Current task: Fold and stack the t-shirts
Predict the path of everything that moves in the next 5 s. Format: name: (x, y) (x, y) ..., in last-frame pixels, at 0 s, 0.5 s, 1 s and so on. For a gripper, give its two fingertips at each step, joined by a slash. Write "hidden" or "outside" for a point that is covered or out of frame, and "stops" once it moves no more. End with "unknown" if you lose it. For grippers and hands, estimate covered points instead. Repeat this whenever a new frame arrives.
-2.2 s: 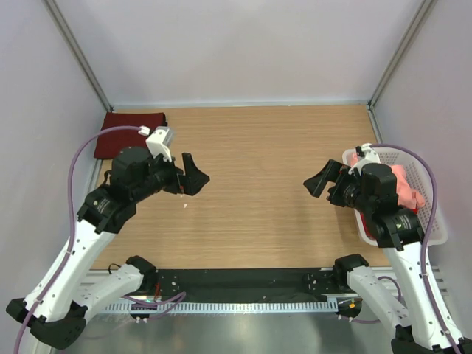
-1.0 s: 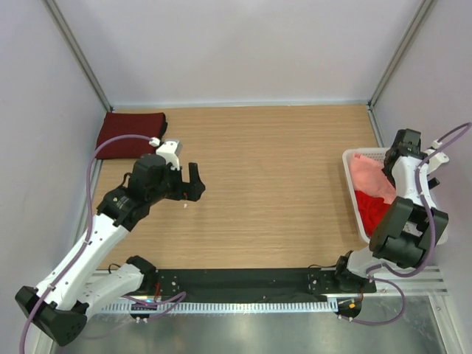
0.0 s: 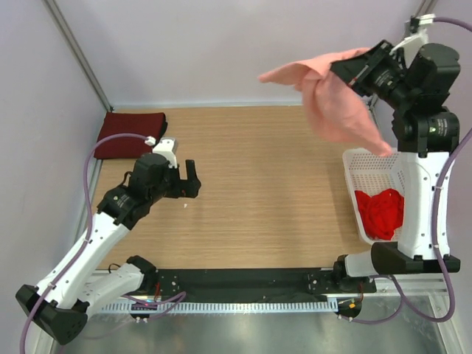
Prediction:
pink t-shirt: (336, 100) (238, 184) (242, 190) (242, 190) (240, 191) (238, 191) (239, 191) (239, 191) (239, 191) (239, 191) (235, 193)
robot's left gripper: (173, 181)/(200, 183) (169, 186)/(195, 182) (193, 197)/(214, 191) (189, 186)/(207, 177) (196, 186)/(196, 186) (197, 194)/(197, 194) (195, 193)/(195, 193) (195, 193)/(195, 193) (196, 194)/(196, 194) (196, 195)/(196, 195) (186, 195)/(186, 195)
robot's right gripper: (333, 66)/(333, 66) (274, 196)/(283, 199) (272, 179)/(283, 181) (264, 210)/(278, 208) (293, 196)/(300, 197) (230, 212)/(237, 208) (229, 221)/(234, 215) (233, 213)/(236, 210) (234, 216)/(237, 212) (235, 218)/(238, 215) (250, 204)/(250, 204)

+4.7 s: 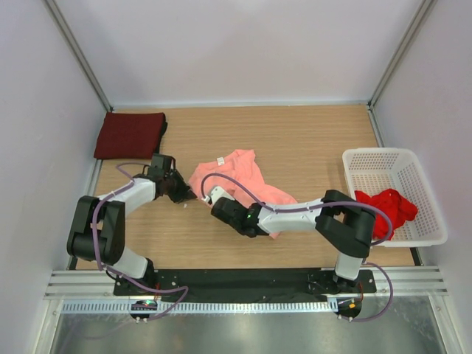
pink t-shirt: (239, 191) (232, 194) (229, 199) (232, 199) (235, 200) (237, 195) (239, 182) (238, 174) stops
robot's left gripper: (195, 196)/(195, 196) (180, 193)/(180, 193) (173, 215)/(180, 208) (173, 199)/(184, 190) (173, 207)/(184, 199) (171, 209)/(180, 202) (175, 186)/(175, 186) (166, 197)/(166, 197) (155, 181)/(167, 172) (167, 176)/(177, 169) (182, 182)/(182, 182)
robot's right gripper: (238, 215)/(239, 214) (264, 194)/(264, 194) (297, 206)/(298, 206) (275, 194)/(288, 193) (240, 186)/(251, 178) (231, 192)/(239, 182) (265, 154)/(265, 154) (318, 130)/(318, 130) (296, 141)/(309, 142) (282, 157)/(296, 158) (282, 163)/(296, 163)

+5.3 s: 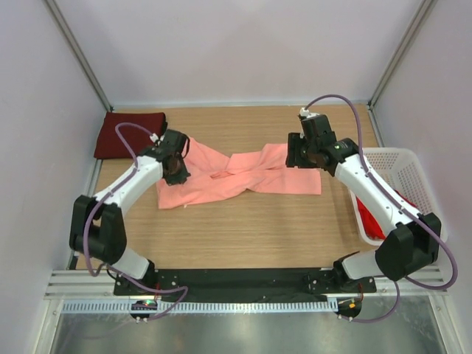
robot's left gripper: (182, 182)/(182, 182) (168, 212)/(181, 205) (166, 211)/(177, 203) (169, 225)/(172, 209) (172, 238)/(174, 221) (169, 236)/(170, 220) (166, 225)/(166, 225) (160, 214)/(160, 214) (163, 214)/(163, 214) stops
robot's right gripper: (287, 163)/(301, 163) (289, 173)/(303, 174) (289, 175)/(303, 175) (289, 177)/(303, 177) (289, 177)/(302, 177) (289, 178)/(303, 178) (298, 176)/(312, 179) (315, 168)/(325, 174) stops

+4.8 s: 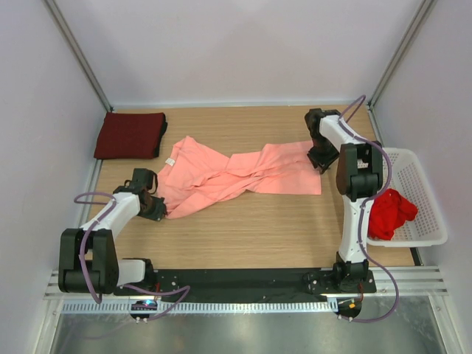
robot's left gripper: (164, 214)/(164, 214) (164, 215)/(164, 215) (164, 215)/(164, 215) (164, 215)/(164, 215) (164, 215)/(164, 215) (155, 203)/(155, 203) (145, 209)/(145, 209) (145, 212)/(145, 212) stops
robot's right gripper: (316, 168)/(322, 174) (318, 171)/(321, 173) (321, 172)/(322, 174) (318, 173)/(321, 176) (319, 176)/(320, 177) (317, 163)/(317, 163) (313, 166)/(317, 169) (309, 177)/(316, 181) stops

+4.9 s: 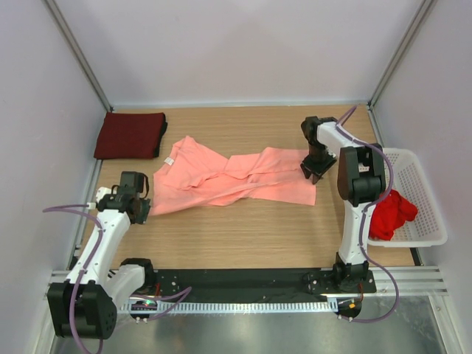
pink t-shirt: (232, 178) (232, 179) (232, 179) (233, 155) (249, 159) (243, 149) (237, 138) (232, 131) (238, 163) (240, 177) (240, 175)
robot's left gripper: (144, 214)/(144, 214) (144, 214)/(144, 214) (143, 213)/(143, 213) (128, 154)/(128, 154) (101, 126)/(101, 126) (133, 84)/(133, 84) (103, 39)/(103, 39) (135, 146)/(135, 146) (156, 205)/(156, 205) (158, 198)/(158, 198) (155, 177)/(155, 177)
robot's right gripper: (308, 179)/(315, 184) (310, 184)/(314, 187) (312, 181)/(312, 181) (336, 116)/(336, 116) (406, 114)/(406, 114) (340, 67)/(340, 67) (352, 36)/(352, 36) (341, 139)/(341, 139) (330, 199)/(330, 199) (335, 209)/(335, 209) (338, 201)/(338, 201)

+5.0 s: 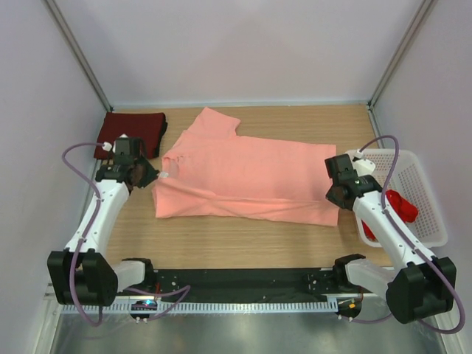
robot's left gripper: (155, 177)/(155, 177) (160, 171)/(160, 171) (172, 158)/(172, 158) (175, 156)/(175, 156) (172, 157)/(172, 157) (171, 155)/(172, 154) (157, 161)/(165, 155) (161, 209)/(168, 202) (151, 215)/(158, 208) (160, 196)/(167, 189) (155, 206)/(163, 199)
robot's right gripper: (338, 200)/(338, 200) (333, 196)/(333, 196) (336, 201)/(336, 201) (337, 199)/(337, 199) (335, 195)/(335, 195) (334, 194)/(334, 194) (324, 189)/(332, 193) (322, 207)/(328, 211) (327, 212)/(334, 216) (315, 202)/(319, 204) (317, 209)/(321, 211)

